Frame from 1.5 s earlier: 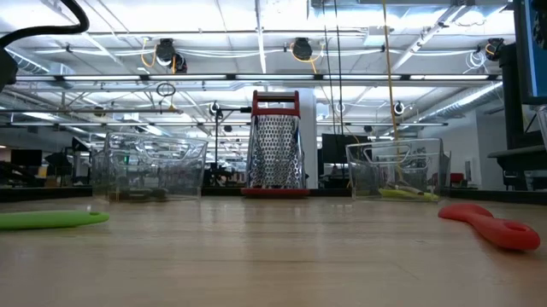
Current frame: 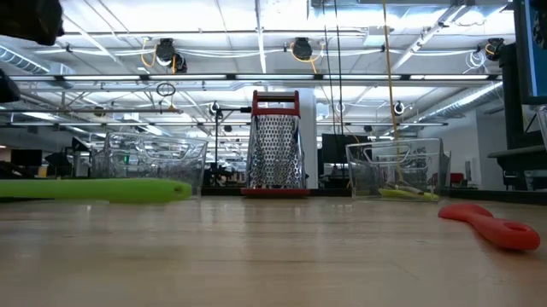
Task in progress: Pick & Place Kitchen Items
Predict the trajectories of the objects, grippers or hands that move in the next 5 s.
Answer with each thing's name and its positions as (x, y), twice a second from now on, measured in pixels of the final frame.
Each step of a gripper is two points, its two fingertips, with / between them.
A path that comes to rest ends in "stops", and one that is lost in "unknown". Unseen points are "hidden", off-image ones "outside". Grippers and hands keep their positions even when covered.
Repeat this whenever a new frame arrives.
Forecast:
green spatula: (77, 189) (125, 142) (211, 96) (264, 82) (293, 62) (314, 34) (323, 26) (340, 26) (359, 27) (432, 17) hidden
robot's left gripper: outside (54, 135)/(54, 135) (191, 74)/(191, 74) (249, 66)/(249, 66) (273, 50)/(273, 50) (287, 25)/(287, 25) (291, 16)/(291, 16) (296, 12)/(296, 12) (299, 6)/(299, 6) (297, 62)/(297, 60) (295, 73)/(295, 72)
robot's right gripper: outside outside outside outside (390, 24)/(372, 12) (365, 36)/(350, 17) (298, 59)/(294, 29) (303, 37)/(304, 22) (313, 31)/(313, 31) outside outside

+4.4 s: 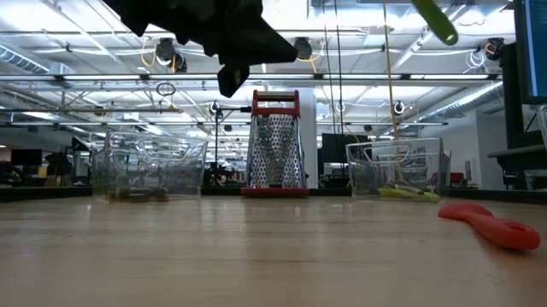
robot's left gripper: (296, 56)/(297, 54) (295, 72)/(296, 71) (295, 73)/(295, 72) (295, 70)/(295, 69) (296, 59)/(296, 57) (295, 56)/(296, 55) (295, 56)/(296, 55) (295, 55)/(295, 53) (289, 21)/(289, 19) (344, 4)/(345, 1) (427, 54)/(430, 52)

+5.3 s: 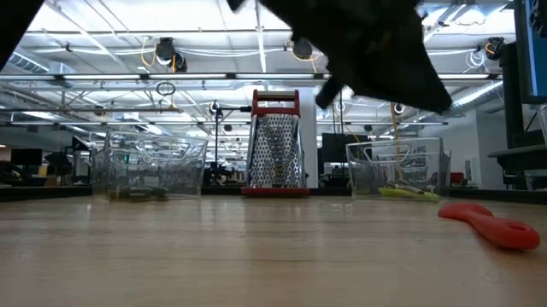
red spoon: (490, 225) (490, 225) (490, 225) (485, 224) (464, 220) (447, 217) (436, 215) (425, 213) (430, 214) (438, 214) (437, 213)
robot's left gripper: (442, 106)/(444, 104) (432, 173)/(465, 161) (455, 193)/(509, 186) (446, 237)/(499, 250) (399, 260)/(425, 274) (407, 267)/(410, 268) (413, 244)/(415, 246) (416, 226)/(419, 227) (419, 185)/(419, 185) (409, 163)/(414, 163) (331, 196)/(349, 211)

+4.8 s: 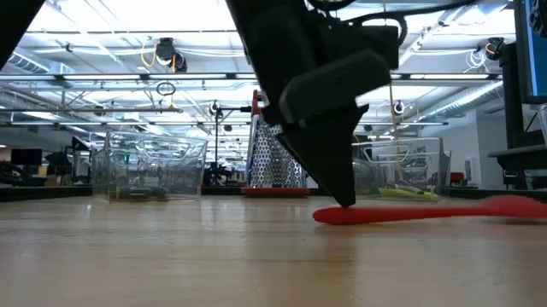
red spoon: (436, 211) (439, 216) (437, 216) (446, 213) (455, 210) (391, 179) hidden hidden hidden hidden hidden
robot's left gripper: (336, 194)/(348, 203) (338, 196)/(360, 208) (332, 254)/(344, 263) (367, 262)/(371, 265) (359, 247)/(363, 250) (324, 195)/(327, 197) (322, 73)/(325, 72) outside outside outside outside
robot's right gripper: outside outside outside outside outside outside outside (454, 7)/(453, 8) outside outside outside

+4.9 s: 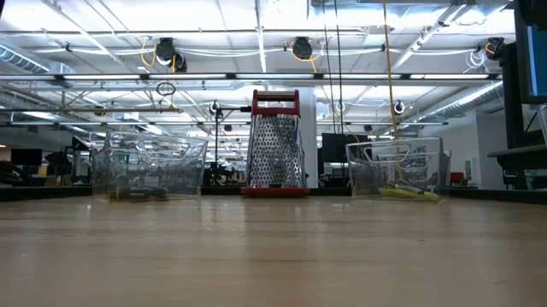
red spoon: hidden hidden hidden hidden hidden (388, 72) (398, 115) (402, 132) (407, 151) (408, 158) (408, 162)
robot's left gripper: outside outside outside (292, 17)/(301, 1) (266, 91)/(273, 89) (262, 108)/(269, 106) stops
robot's right gripper: outside outside outside outside (380, 20)/(382, 22) (377, 84)/(379, 85) (392, 130)/(394, 132) (400, 143)/(403, 145) (405, 159)/(408, 160) (410, 170)/(413, 171) (410, 169)/(413, 171)

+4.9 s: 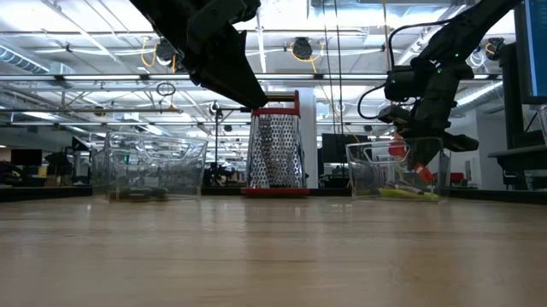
red spoon: (409, 159) (404, 175) (402, 175) (402, 180) stops
robot's left gripper: (261, 108)/(267, 105) (261, 108)/(267, 105) (261, 108)/(267, 105) (261, 108)/(267, 104) (260, 105)/(265, 101) (247, 96)/(249, 91) (260, 113)/(262, 109) (240, 79)/(243, 72) (164, 71)/(162, 61) (133, 61)/(121, 48) (127, 64)/(112, 51)
robot's right gripper: (410, 169)/(414, 171) (409, 169)/(414, 171) (405, 168)/(410, 171) (402, 167)/(412, 171) (389, 142)/(401, 150) (408, 90)/(408, 90) (428, 80)/(428, 80) (424, 70)/(424, 70) (441, 55)/(441, 55) (471, 35)/(471, 35) (456, 59)/(456, 59)

